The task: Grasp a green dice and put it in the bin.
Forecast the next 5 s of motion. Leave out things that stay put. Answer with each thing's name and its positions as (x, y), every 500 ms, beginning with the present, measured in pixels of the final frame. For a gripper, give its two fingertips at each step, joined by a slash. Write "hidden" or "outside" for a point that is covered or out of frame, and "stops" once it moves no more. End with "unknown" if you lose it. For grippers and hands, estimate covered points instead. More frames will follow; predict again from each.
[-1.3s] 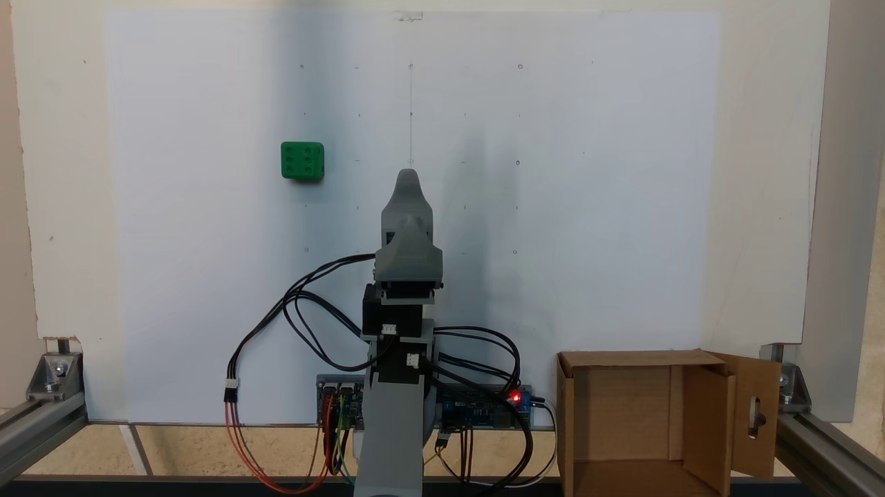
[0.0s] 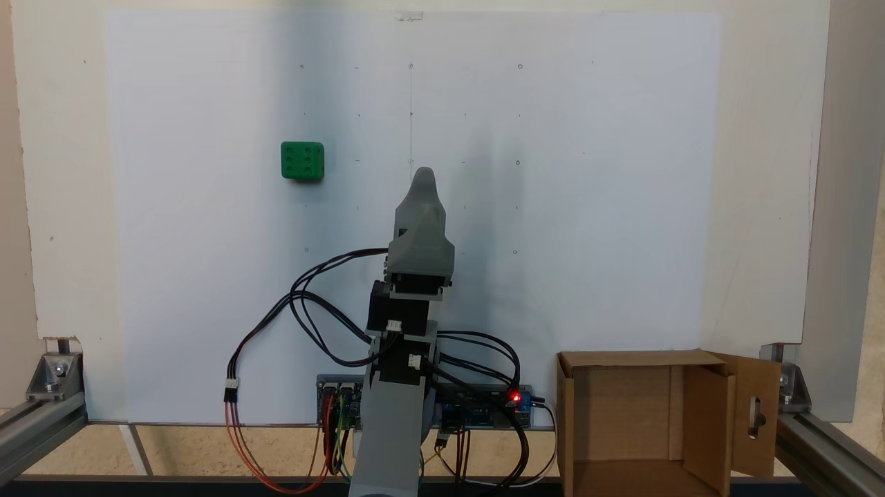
gripper: (407, 255)/(408, 212) (407, 255)/(409, 212) (408, 255)/(410, 212) (417, 177)/(416, 164) (331, 104)/(341, 127) (245, 100)/(268, 156) (275, 131)/(283, 192) (272, 104)/(277, 161) (265, 94)/(268, 151) stops

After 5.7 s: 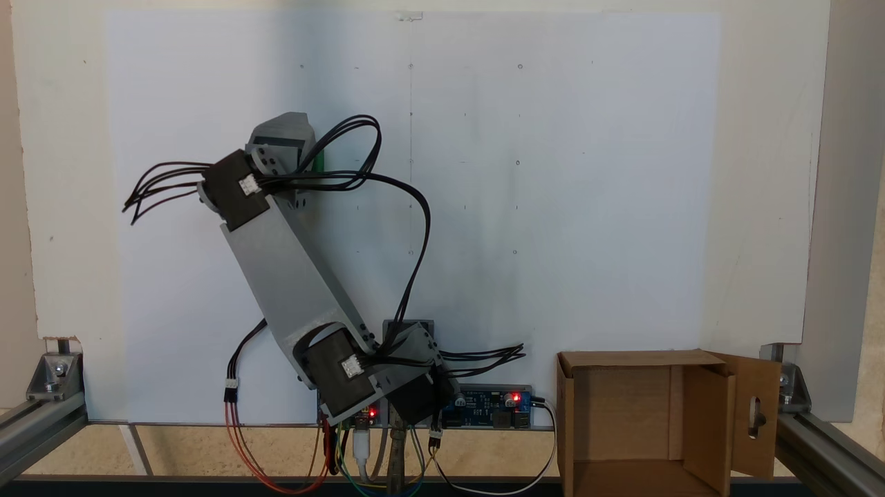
green dice: (303, 162) (303, 162) hidden hidden hidden hidden (384, 200) (474, 285) (564, 369) (640, 426) (651, 393)
gripper: (271, 98)/(274, 152) (283, 102)/(284, 155) (289, 103)/(290, 155) (289, 102)/(289, 152) (289, 124)/(290, 150) (308, 97)/(305, 124) (431, 102)/(414, 124) (717, 284)/(687, 292) (741, 471)/(710, 471) (732, 442)/(682, 448) (839, 290)/(769, 304)

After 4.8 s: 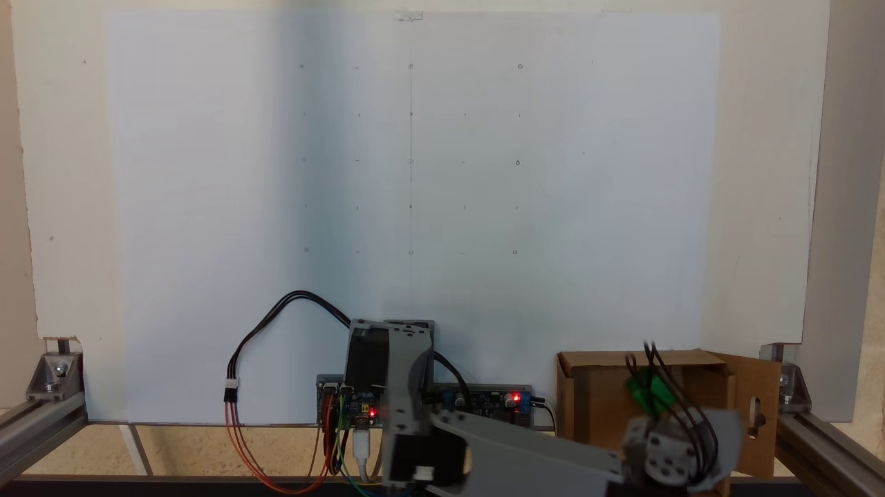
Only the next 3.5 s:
gripper: (802, 412)/(743, 420) (637, 124)/(591, 150) (342, 100)/(354, 131) (362, 120)/(369, 110) (389, 160)/(398, 158) (382, 240)/(392, 200) (375, 306)/(389, 244) (375, 306)/(389, 244)

